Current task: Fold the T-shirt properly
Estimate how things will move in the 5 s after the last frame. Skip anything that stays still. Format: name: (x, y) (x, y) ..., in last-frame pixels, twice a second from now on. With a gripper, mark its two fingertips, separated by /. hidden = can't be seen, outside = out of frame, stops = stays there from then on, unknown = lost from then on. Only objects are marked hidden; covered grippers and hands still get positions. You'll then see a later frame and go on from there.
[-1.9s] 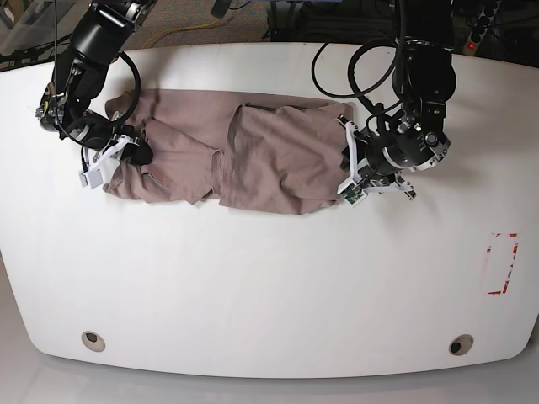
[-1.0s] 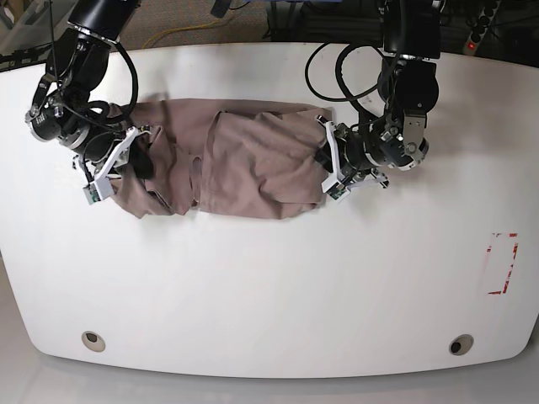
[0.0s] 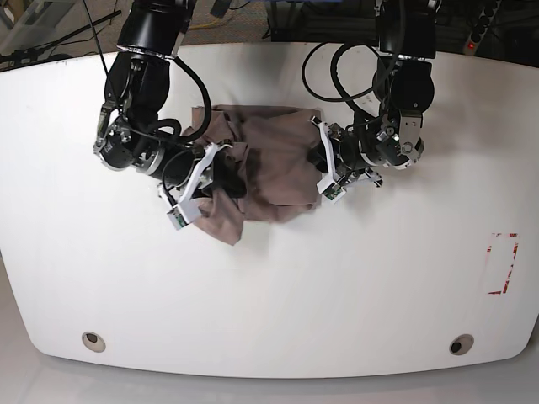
robot's left gripper: (318, 168)/(311, 161) (317, 167)/(310, 160) (317, 168)/(311, 161) (346, 194)/(338, 188) (395, 183)/(387, 177) (375, 188)/(367, 180) (351, 178)/(344, 169) (370, 169)/(363, 160) (335, 176)/(330, 167) (260, 164)/(256, 154) (305, 160)/(301, 150)
robot's right gripper: (240, 194)/(237, 196) (284, 181)/(255, 193) (279, 175)/(246, 197) (254, 155)/(224, 178) (308, 119)/(293, 136) (289, 154)/(272, 172) (268, 188)/(252, 203) (325, 168)/(310, 180) (256, 225)/(238, 239) (215, 216)/(198, 225) (214, 206)/(198, 213)

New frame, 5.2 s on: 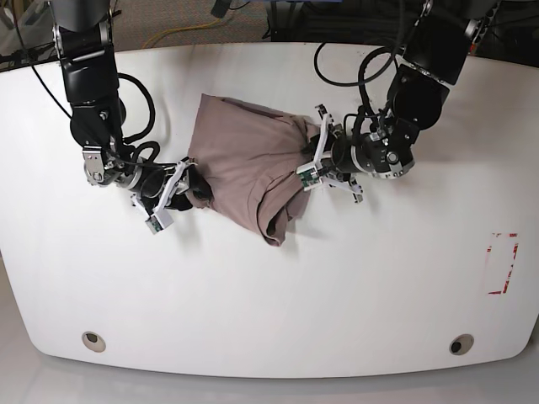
mauve T-shirt: (251, 164) (269, 161) (287, 158) (300, 157) (298, 160) (315, 158) (317, 157) (325, 156) (329, 154) (330, 155) (330, 159)
robot's left gripper: (309, 168)/(305, 159) (339, 191)/(335, 182) (345, 203)/(340, 194) (321, 158)/(316, 149) (344, 156)/(339, 148) (346, 178)/(341, 168) (324, 135)/(319, 126) (337, 126)/(331, 117) (351, 145)/(346, 136) stops
robot's right gripper: (208, 197)/(192, 205) (233, 168)/(217, 183) (229, 178)/(211, 195) (250, 154)/(234, 163) (216, 163)/(199, 174) (244, 183)/(228, 197) (287, 188)/(272, 201) (300, 234)/(290, 239) (287, 238)/(277, 244) (306, 182)/(297, 190) (332, 210)/(321, 217)

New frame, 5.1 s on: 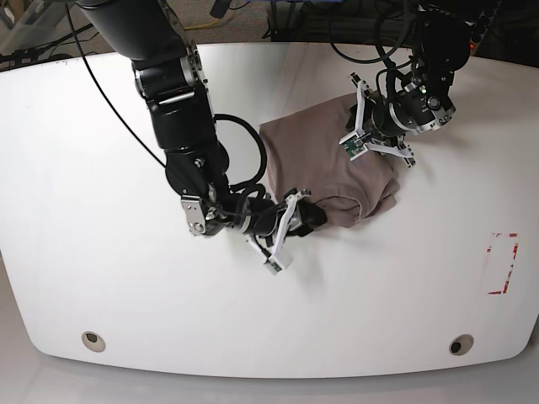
mauve T-shirt: (330, 160) (329, 163) (327, 167) (332, 174) (342, 185) (379, 177) (435, 158) (491, 140) (514, 132) stops
robot's left gripper: (354, 145)/(348, 136) (354, 180)/(346, 172) (355, 218)/(322, 212) (342, 194)/(310, 191) (341, 193)/(312, 188) (429, 201)/(402, 193) (500, 168)/(477, 154) outside/(523, 150) (487, 220)/(460, 204) (419, 206)/(390, 196) (398, 139)/(366, 129)
robot's right gripper: (322, 225)/(311, 231) (256, 260)/(244, 266) (233, 240)/(221, 246) (236, 235)/(224, 241) (236, 234)/(224, 239) (236, 231)/(224, 237) (241, 235)/(230, 240) (244, 219)/(232, 225) (218, 226)/(205, 233) (168, 219)/(153, 222) (145, 144)/(129, 146)

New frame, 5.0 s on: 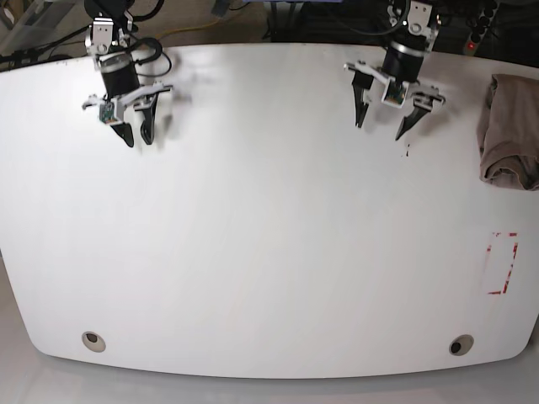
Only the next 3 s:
robot's left gripper: (398, 139)/(366, 129) (393, 52)/(360, 39) outside outside (396, 1)/outside (393, 7)/(370, 2) (391, 12)/(368, 9)
robot's right gripper: (145, 144)/(129, 146) (150, 67)/(134, 68) outside outside outside (187, 19)/(175, 17) (195, 20)/(183, 18)

